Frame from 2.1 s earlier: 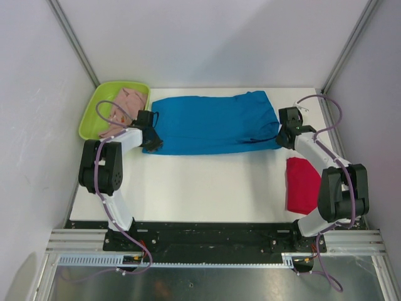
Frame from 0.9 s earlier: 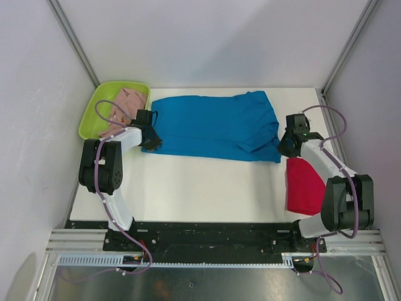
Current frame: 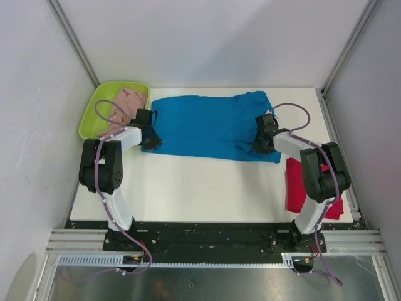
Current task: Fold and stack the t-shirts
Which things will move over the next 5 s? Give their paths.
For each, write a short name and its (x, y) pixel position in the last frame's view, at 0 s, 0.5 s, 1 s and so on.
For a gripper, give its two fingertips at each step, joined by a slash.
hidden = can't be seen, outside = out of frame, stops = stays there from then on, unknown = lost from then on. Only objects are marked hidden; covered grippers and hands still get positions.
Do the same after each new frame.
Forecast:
robot's right gripper: (255, 150)/(257, 151) (250, 143)/(254, 144) (245, 132)/(249, 133) (238, 129)/(245, 130) (239, 128)/(244, 129) (243, 130)/(243, 130) (242, 128)/(242, 128) (240, 128)/(240, 128) (234, 129)/(237, 129) (251, 121)/(260, 124) (277, 153)/(283, 157)

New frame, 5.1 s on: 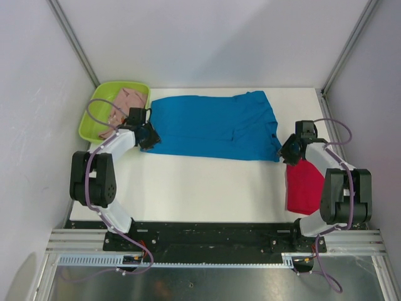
blue t-shirt: (215, 126) (215, 126) (215, 126) (215, 127) (215, 127) (215, 127) (215, 131) (213, 142) (211, 155) stops
robot's left gripper: (154, 147)/(160, 142) (153, 149)/(160, 145) (148, 154)/(155, 150) (142, 155)/(148, 150) (143, 157)/(147, 153) (145, 153)/(145, 153) (142, 153)/(142, 153) (137, 173)/(137, 173) (134, 186)/(134, 186) (128, 184)/(137, 174) (150, 123)/(159, 119)
robot's right gripper: (277, 156)/(283, 161) (274, 157)/(279, 161) (276, 159)/(277, 160) (280, 159)/(280, 159) (280, 159)/(280, 159) (280, 160)/(280, 160) (281, 162)/(281, 162) (280, 171)/(280, 171) (282, 187)/(282, 187) (278, 177)/(287, 186) (263, 133)/(272, 139)

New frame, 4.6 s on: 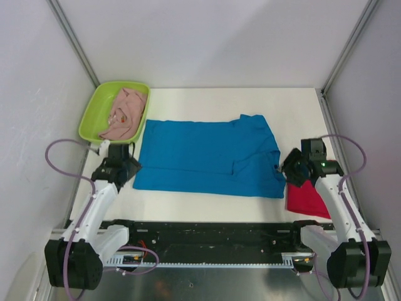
robot's left gripper: (127, 176)/(137, 167) (154, 118)/(161, 115) (157, 115)/(163, 114) (155, 120)/(160, 118) (153, 125)/(157, 122) (153, 118)/(158, 115) (156, 120)/(156, 120) stops
robot's right gripper: (276, 171)/(286, 180) (263, 130)/(272, 136) (267, 125)/(275, 131) (273, 124)/(280, 130) (272, 124)/(279, 130) (271, 126)/(278, 132) (270, 127)/(277, 133) (270, 115)/(277, 121) (258, 112)/(267, 117) (258, 118)/(258, 118) (265, 108)/(265, 108)

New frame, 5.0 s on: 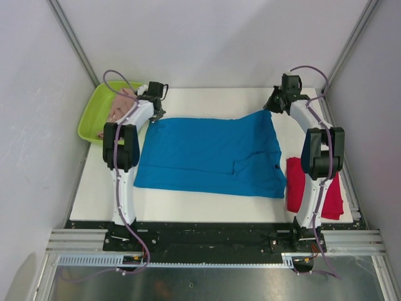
blue t-shirt: (212, 156) (212, 159) (212, 164) (212, 167) stops
robot's left gripper: (156, 120)/(156, 120) (152, 129)/(152, 129) (150, 140)/(150, 140) (148, 151)/(149, 151) (147, 151)/(151, 148) (143, 154)/(147, 151) (142, 158)/(146, 155) (141, 157)/(146, 154) (141, 156)/(145, 153) (142, 152)/(142, 152) (142, 152)/(142, 152)
robot's right gripper: (265, 108)/(265, 108) (268, 119)/(268, 119) (272, 136)/(272, 136) (269, 148)/(273, 149) (257, 143)/(264, 145) (241, 137)/(249, 138) (239, 138)/(247, 139) (245, 142)/(245, 142) (247, 141)/(247, 141) (247, 141)/(247, 141) (243, 174)/(246, 175)

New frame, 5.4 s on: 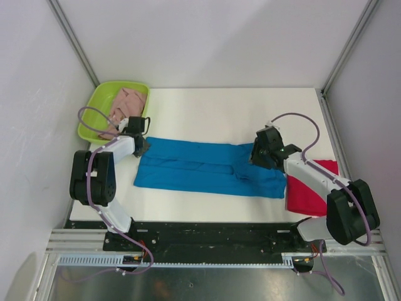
robot's left gripper: (142, 152)/(142, 152) (142, 151)/(142, 151) (142, 151)/(142, 151) (143, 151)/(143, 151) (141, 148)/(141, 148) (140, 149)/(140, 149) (139, 151)/(139, 151) (139, 154)/(139, 154) (141, 158)/(141, 158) (137, 160)/(144, 154) (139, 154)/(146, 149)
robot's right gripper: (250, 161)/(258, 163) (268, 161)/(277, 165) (269, 165)/(273, 166) (272, 163)/(272, 163) (276, 161)/(276, 161) (277, 158)/(277, 158) (276, 161)/(276, 161) (276, 163)/(276, 163) (275, 172)/(275, 172) (275, 167)/(283, 170) (253, 169)/(259, 170)

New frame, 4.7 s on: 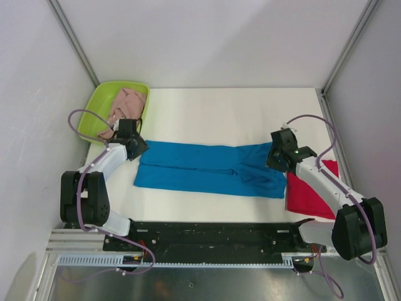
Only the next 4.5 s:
robot's left gripper: (137, 155)/(145, 149) (140, 154)/(147, 149) (140, 154)/(147, 149) (141, 154)/(147, 150) (141, 154)/(147, 150) (141, 154)/(147, 150) (141, 155)/(148, 150) (141, 155)/(148, 151) (142, 155)/(149, 151) (148, 151)/(154, 147)
robot's right gripper: (268, 165)/(274, 167) (246, 172)/(251, 172) (242, 176)/(247, 176) (243, 178)/(246, 178) (244, 174)/(244, 174) (236, 173)/(236, 173) (233, 174)/(233, 174) (230, 172)/(230, 172) (238, 164)/(248, 165) (271, 149)/(278, 153)

